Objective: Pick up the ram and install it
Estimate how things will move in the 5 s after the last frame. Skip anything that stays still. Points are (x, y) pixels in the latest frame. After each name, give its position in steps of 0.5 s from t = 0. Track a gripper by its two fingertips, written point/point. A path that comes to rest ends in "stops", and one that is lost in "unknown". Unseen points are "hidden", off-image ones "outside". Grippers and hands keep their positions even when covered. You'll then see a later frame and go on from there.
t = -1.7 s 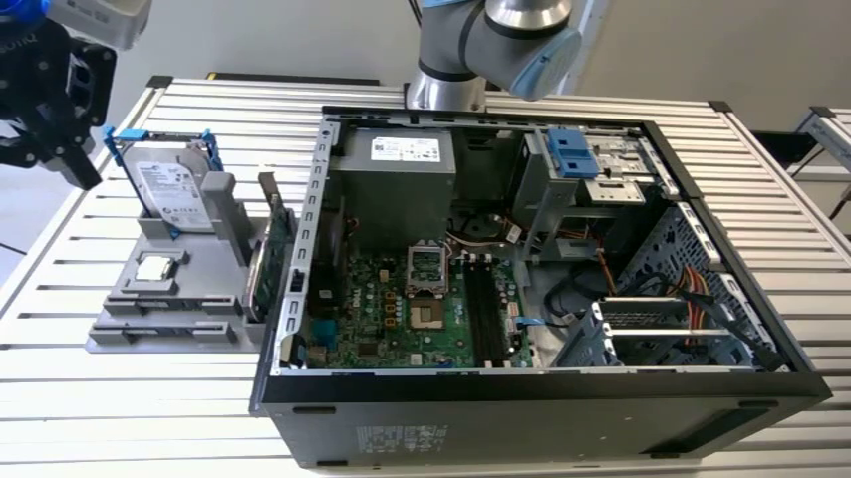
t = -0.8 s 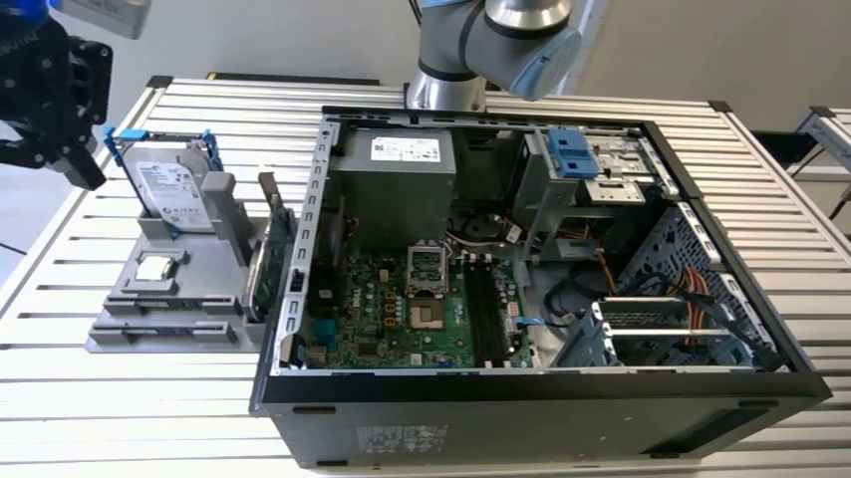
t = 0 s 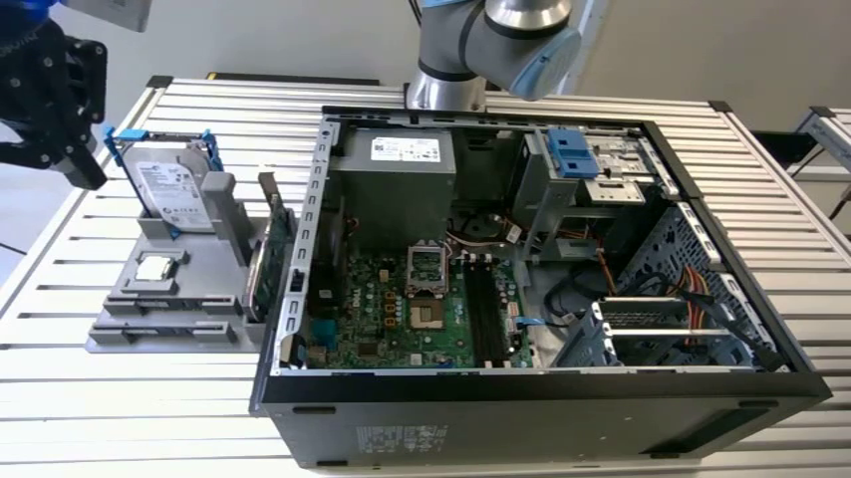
gripper: (92, 183)/(92, 183) (92, 184)/(92, 184) (92, 184)/(92, 184) (91, 184)/(91, 184) (91, 184)/(91, 184) (91, 184)/(91, 184) (97, 166)/(78, 195) (106, 137)/(56, 213) stops

